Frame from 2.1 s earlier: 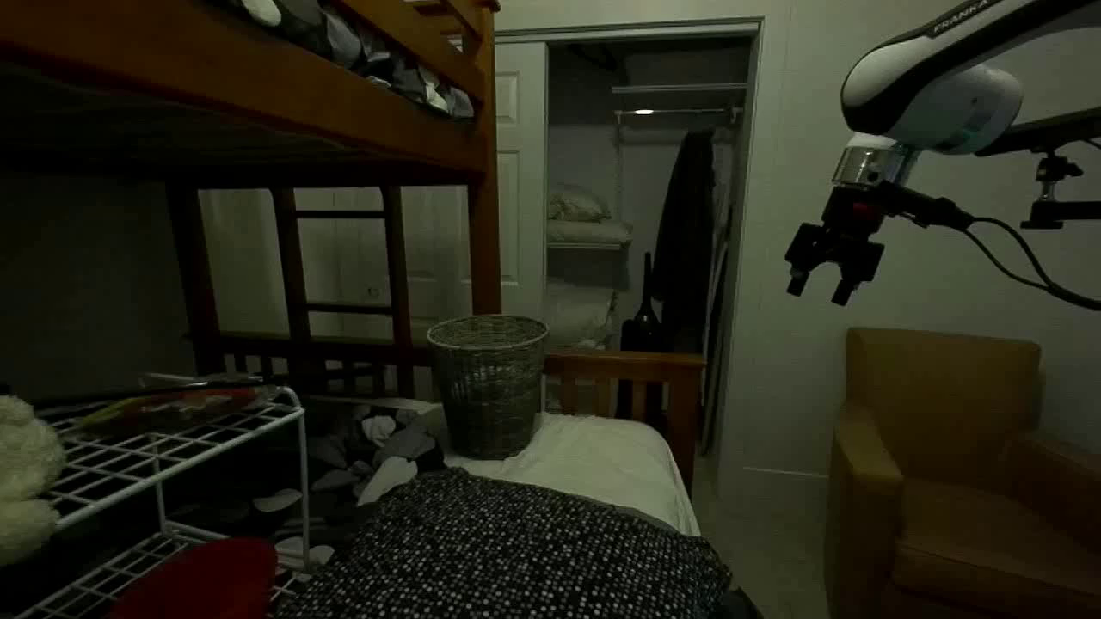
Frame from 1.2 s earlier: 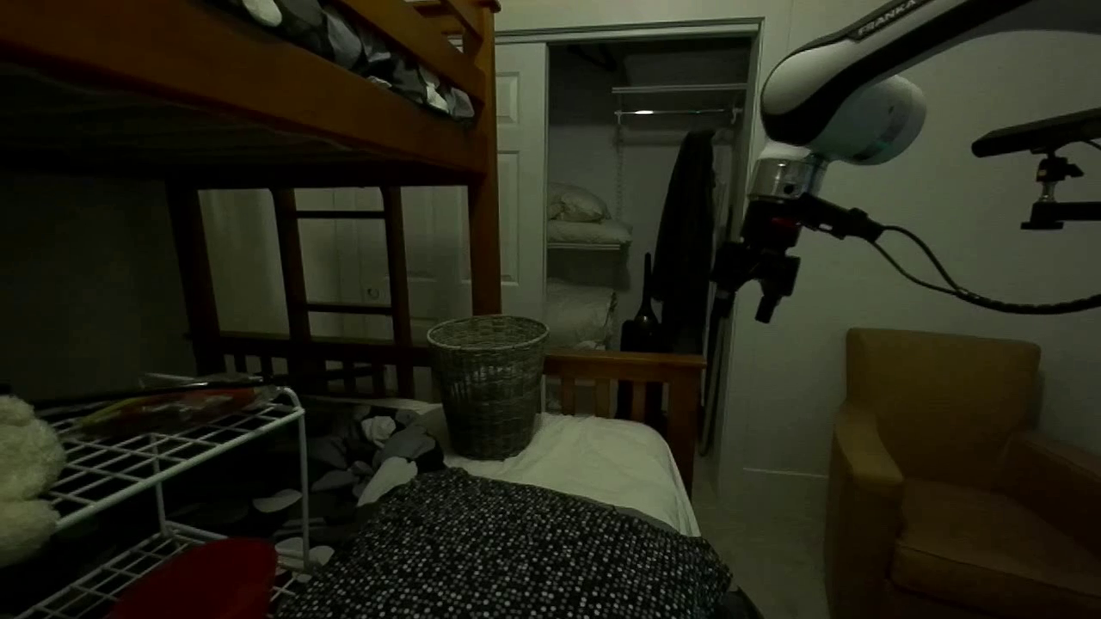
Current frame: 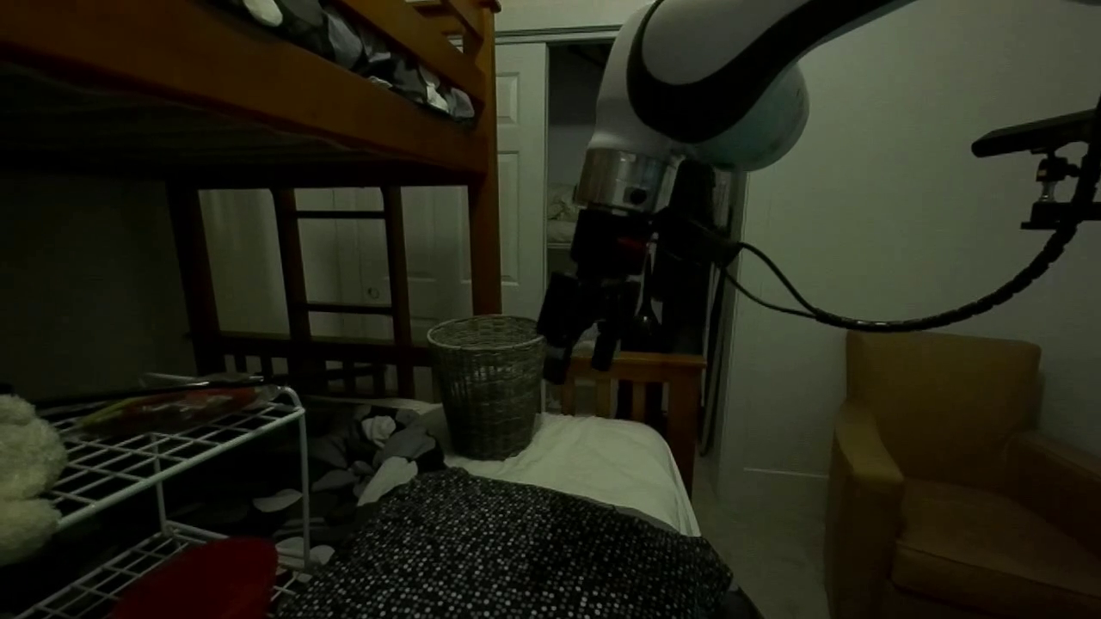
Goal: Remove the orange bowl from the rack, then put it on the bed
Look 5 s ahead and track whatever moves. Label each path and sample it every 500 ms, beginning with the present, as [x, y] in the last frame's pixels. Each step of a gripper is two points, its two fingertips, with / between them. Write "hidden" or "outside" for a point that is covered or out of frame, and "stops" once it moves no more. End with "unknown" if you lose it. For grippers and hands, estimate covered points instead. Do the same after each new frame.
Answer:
gripper: [600, 369]/[559, 382] [516, 441]/[452, 473] [519, 451]/[454, 499] [449, 504]/[360, 546] [437, 503]/[346, 561] [430, 478]/[342, 529] [387, 494]/[292, 545] [327, 540]/[224, 597] [284, 537]/[171, 594] [306, 541]/[204, 591] [272, 575]/[219, 601]

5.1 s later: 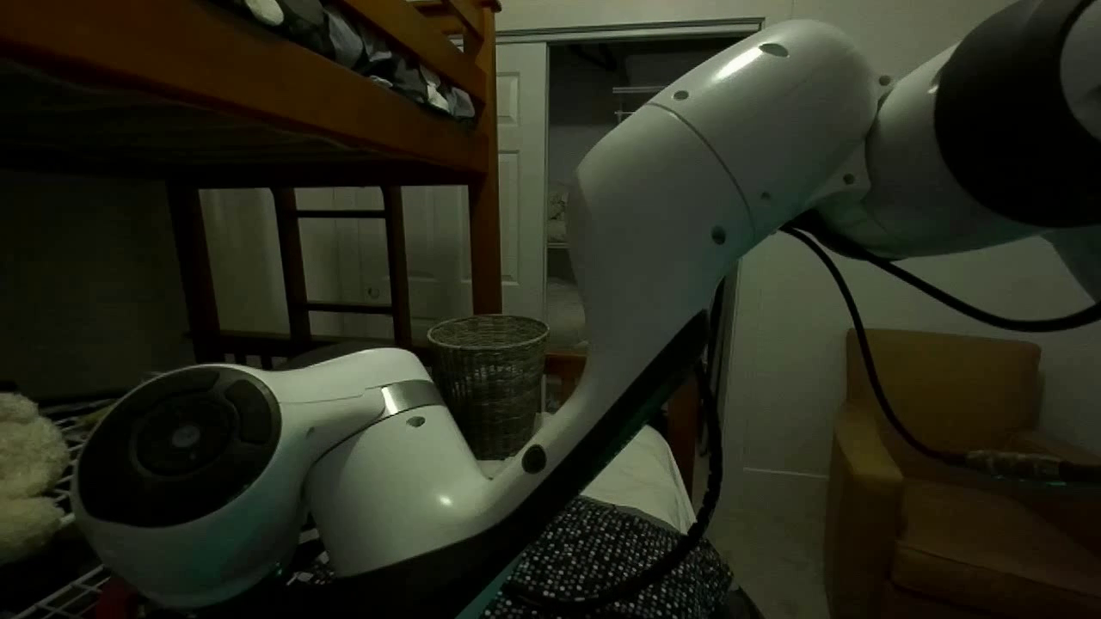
orange bowl: [177, 604] [162, 601] [264, 579] [437, 543] [537, 483] [610, 424] [638, 407] [616, 384] [598, 392] [582, 414] [566, 437]
gripper: [267, 575]/[221, 597] [219, 570]/[212, 573] [313, 565]/[307, 568] [507, 511]/[502, 513] [574, 465]/[569, 466] [667, 418]/[663, 418] [677, 413]/[673, 413] [652, 375]/[649, 375] [610, 410]/[608, 409] [602, 422]/[600, 422] [595, 446]/[592, 445]

